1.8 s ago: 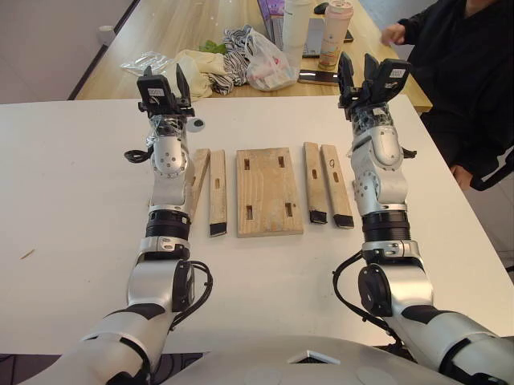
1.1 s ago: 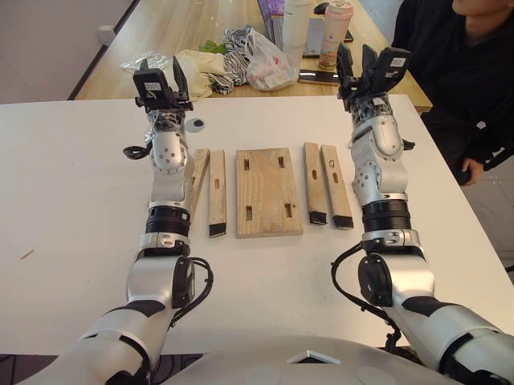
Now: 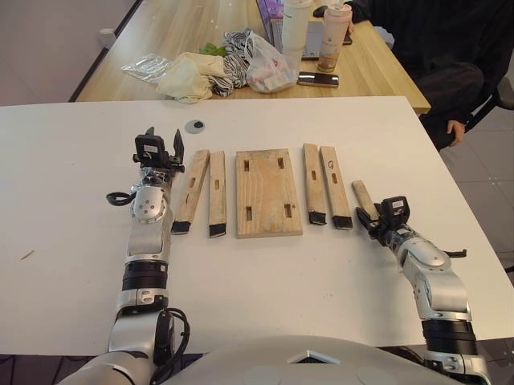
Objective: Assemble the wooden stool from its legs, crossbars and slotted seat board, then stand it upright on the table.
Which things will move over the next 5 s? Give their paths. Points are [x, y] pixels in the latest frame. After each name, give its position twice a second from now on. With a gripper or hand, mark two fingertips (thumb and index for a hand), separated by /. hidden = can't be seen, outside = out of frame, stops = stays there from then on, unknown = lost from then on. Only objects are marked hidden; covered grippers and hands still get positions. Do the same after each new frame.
wooden leg with black tip: [218, 193] [218, 193] [218, 193] [218, 193] [218, 193] [215, 192] [212, 192] [218, 192] [220, 192] [217, 191] [228, 131]
short wooden crossbar with black tip: [367, 205] [365, 149] [311, 145] [277, 143] [206, 157] [196, 165] [199, 167] [212, 167] [217, 167] [211, 166] [195, 117]
left gripper: [153, 127]/[178, 128] [229, 128]/[250, 135] [253, 120]/[268, 119] [267, 115]/[277, 110] [188, 136]/[195, 129] [180, 145]/[185, 139] [191, 144]/[197, 142] [210, 147]/[219, 146] [208, 178]/[224, 177] [204, 195]/[222, 196] [222, 149]/[232, 148]
right gripper: [357, 208]/[374, 204] [359, 157]/[376, 152] [308, 157]/[323, 148] [276, 155]/[291, 145] [288, 155]/[304, 144] [287, 159]/[303, 148] [285, 160]/[301, 149] [285, 160]/[302, 149] [285, 160]/[302, 149] [284, 160]/[301, 149] [285, 139]/[300, 133]
hand on the left: [337, 10]/[323, 10] [337, 10]/[323, 9] [340, 25]/[331, 27] [342, 34]/[337, 38] [344, 34]/[338, 38] [344, 34]/[338, 38] [342, 36]/[337, 40] [344, 36]/[338, 40] [344, 35]/[338, 39] [344, 34]/[338, 38] [347, 29]/[340, 33]
hand on the right: [448, 132]/[451, 146] [437, 41]/[432, 52] [377, 37]/[372, 46] [341, 34]/[336, 43] [345, 34]/[339, 43] [344, 34]/[338, 43] [342, 37]/[337, 45] [344, 37]/[338, 45] [344, 36]/[338, 44] [344, 34]/[338, 42] [346, 31]/[340, 39]

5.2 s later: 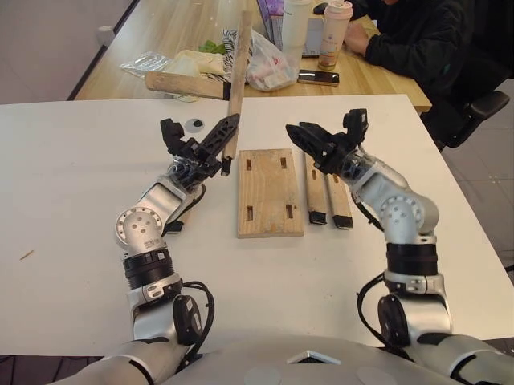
wooden leg with black tip: [237, 92] [257, 92] [270, 100] [281, 98] [291, 106] [302, 126] [312, 146] [316, 149] [320, 152] [323, 158] [323, 166]
short wooden crossbar with black tip: [188, 85] [210, 107] [221, 114] [231, 106] [243, 110] [258, 127] [272, 144] [274, 150] [277, 157] [278, 165] [277, 175]
left gripper: [234, 117]/[239, 114] [258, 131]/[263, 129] [269, 139]/[275, 138] [264, 143]/[271, 142] [251, 143]/[258, 141] [239, 140]/[246, 137] [227, 137]/[233, 134] [225, 136]/[231, 133] [223, 135]/[229, 132] [221, 135]/[226, 131] [218, 134]/[224, 131]
right gripper: [286, 125]/[300, 123] [269, 95]/[275, 107] [261, 97]/[268, 107] [267, 94]/[274, 102] [277, 104]/[286, 109] [287, 129]/[297, 127] [297, 153]/[309, 146] [300, 161]/[313, 148] [303, 169]/[317, 151] [306, 179]/[319, 157] [309, 193]/[321, 169]

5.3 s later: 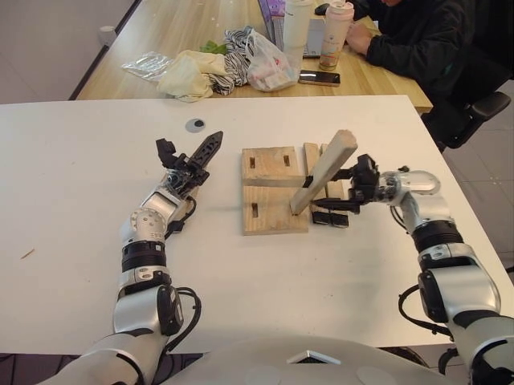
slotted wooden seat board: [273, 190] [275, 184] [275, 183] [275, 183] [275, 183] [275, 183] [275, 183] [275, 183] [275, 183] [277, 180] [279, 175]
wooden leg with black tip: [324, 172] [328, 160] [328, 158] [328, 158] [328, 158] [328, 158] [328, 158] [328, 158] [328, 158] [330, 154] [334, 147]
marked wooden leg with black tip: [334, 185] [335, 185] [341, 187] [356, 150] [347, 71] [315, 56] [279, 60] [248, 74] [233, 131] [233, 153] [242, 152]
short wooden crossbar with black tip: [277, 181] [282, 172] [284, 170] [284, 170] [284, 170] [284, 170] [284, 170] [284, 170] [284, 170] [286, 166] [291, 160]
left gripper: [217, 134]/[222, 131] [218, 136]/[223, 133] [217, 137]/[222, 134] [207, 112]/[224, 113] [273, 56]/[288, 58] [277, 43]/[290, 42] [262, 42]/[272, 39] [247, 54]/[256, 51] [237, 119]/[245, 123] [239, 146]/[246, 154] [249, 148]/[257, 159]
right gripper: [311, 202]/[321, 176] [323, 181]/[339, 168] [327, 190]/[346, 178] [346, 158]/[366, 150] [337, 72]/[354, 68] [332, 55]/[343, 52] [331, 59]/[335, 55] [332, 62]/[333, 57] [348, 58]/[357, 56] [354, 58]/[366, 57] [352, 60]/[365, 61]

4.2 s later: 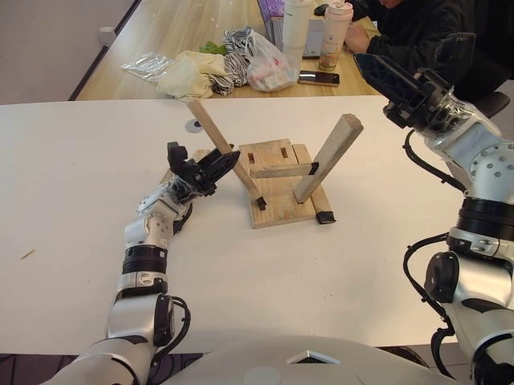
slotted wooden seat board: [275, 183] [278, 178] [280, 173] [283, 168] [284, 166] [287, 164] [274, 175] [264, 186] [263, 184] [278, 214] [288, 234]
wooden leg with black tip: [328, 158] [332, 151] [335, 144] [338, 137] [339, 137] [341, 136] [325, 149] [314, 164] [314, 164] [341, 164] [360, 164]
wooden leg with black tip: [312, 183] [317, 181] [322, 179] [326, 177] [327, 177] [328, 177] [328, 177] [328, 177] [328, 177] [332, 175] [335, 174]
marked wooden leg with black tip: [227, 154] [236, 153] [245, 151] [255, 150] [264, 151] [271, 149] [248, 160] [232, 173] [230, 173] [259, 156] [279, 144]
short wooden crossbar with black tip: [284, 170] [288, 164] [293, 158] [298, 152] [300, 152] [304, 150] [285, 164] [273, 178] [272, 177] [298, 168] [316, 163]
left gripper: [233, 145]/[240, 152] [243, 147]/[251, 156] [253, 148]/[261, 161] [263, 150]/[271, 165] [269, 151]/[277, 167] [275, 150]/[283, 164] [252, 161]/[260, 179] [239, 171]/[243, 188] [239, 163]/[238, 178] [262, 171]/[266, 191] [226, 161]/[241, 179]
right gripper: [354, 56]/[367, 55] [353, 59]/[366, 59] [352, 61]/[364, 62] [351, 64]/[363, 66] [339, 80]/[348, 75] [319, 105]/[328, 92] [343, 77]/[351, 72] [338, 108]/[345, 101] [315, 181]/[321, 165] [308, 174]/[321, 156] [338, 135]/[358, 124]

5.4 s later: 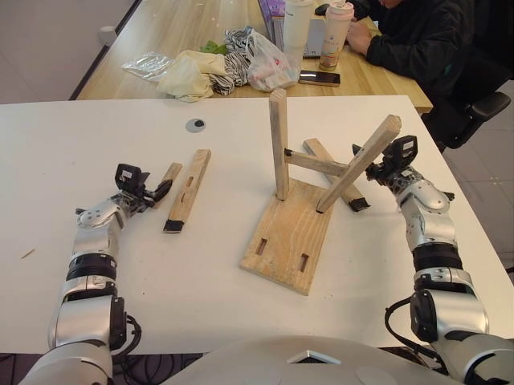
wooden leg with black tip: [335, 174] [335, 174] [335, 174] [335, 174] [335, 174] [335, 174] [335, 174] [334, 174] [334, 175] [341, 174] [353, 171]
short plain wooden crossbar: [165, 185] [160, 185] [188, 43] [266, 12] [286, 16] [313, 29] [336, 98] [345, 141] [340, 146] [349, 147] [365, 145]
left gripper: [150, 173]/[172, 180] [154, 183]/[167, 186] [192, 37]/[217, 38] [268, 0]/[297, 0] [285, 0]/[315, 1] [269, 2]/[298, 17] [238, 6]/[268, 24] [219, 9]/[250, 28] [217, 10]/[247, 29] [213, 15]/[244, 32] [210, 23]/[241, 39]
right gripper: [353, 145]/[374, 137] [352, 147]/[373, 138] outside [323, 0]/[353, 0] [326, 0]/[344, 0] [348, 25]/[363, 25] [349, 89]/[362, 88] [344, 130]/[356, 129] [336, 136]/[351, 136] [341, 149]/[357, 148] [349, 175]/[367, 172]

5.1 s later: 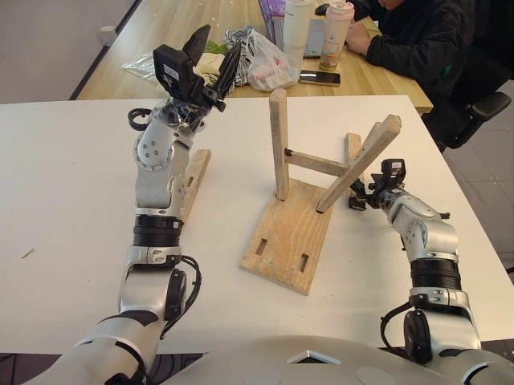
slotted wooden seat board: [288, 234] [288, 234] [288, 234] [288, 234] [288, 234] [288, 234] [288, 234] [288, 234] [288, 234] [288, 234] [297, 210]
wooden leg with black tip: [360, 164] [360, 164] [360, 164] [360, 164] [360, 164] [360, 164] [360, 164] [360, 164] [360, 164] [360, 164] [352, 136]
wooden leg with black tip: [355, 171] [354, 169] [398, 27] hidden hidden hidden [210, 79] [246, 189] [242, 200] [248, 209] [260, 194]
marked wooden leg with black tip: [279, 144] [279, 144] [279, 144] [279, 144] [279, 144] [279, 144] [279, 144] [279, 144] [279, 144] [279, 144] [278, 131]
short wooden crossbar with black tip: [316, 163] [316, 163] [316, 163] [316, 163] [316, 163] [316, 163] [316, 163] [316, 163] [316, 163] [316, 163] [313, 140]
short plain wooden crossbar: [368, 144] [365, 142] [422, 2] hidden hidden hidden [279, 61] [294, 195] [293, 217] [297, 235] [307, 209]
left gripper: [210, 25]/[240, 41] [208, 26]/[239, 42] [226, 59]/[248, 61] [259, 0]/[274, 0] [236, 0]/[247, 0] [212, 0]/[220, 0] [227, 67]/[230, 75] [261, 180]/[264, 197] [262, 197]/[259, 220] [269, 209]/[262, 234] [277, 193]/[275, 215]
right gripper: [350, 180]/[369, 176] [350, 186]/[367, 184] [394, 67]/[423, 61] [316, 2]/[324, 0] [311, 31]/[320, 28] [306, 60]/[317, 56] [342, 75]/[357, 72] [365, 43]/[377, 38] [364, 43]/[377, 38] [364, 50]/[377, 46] [368, 47]/[381, 43]

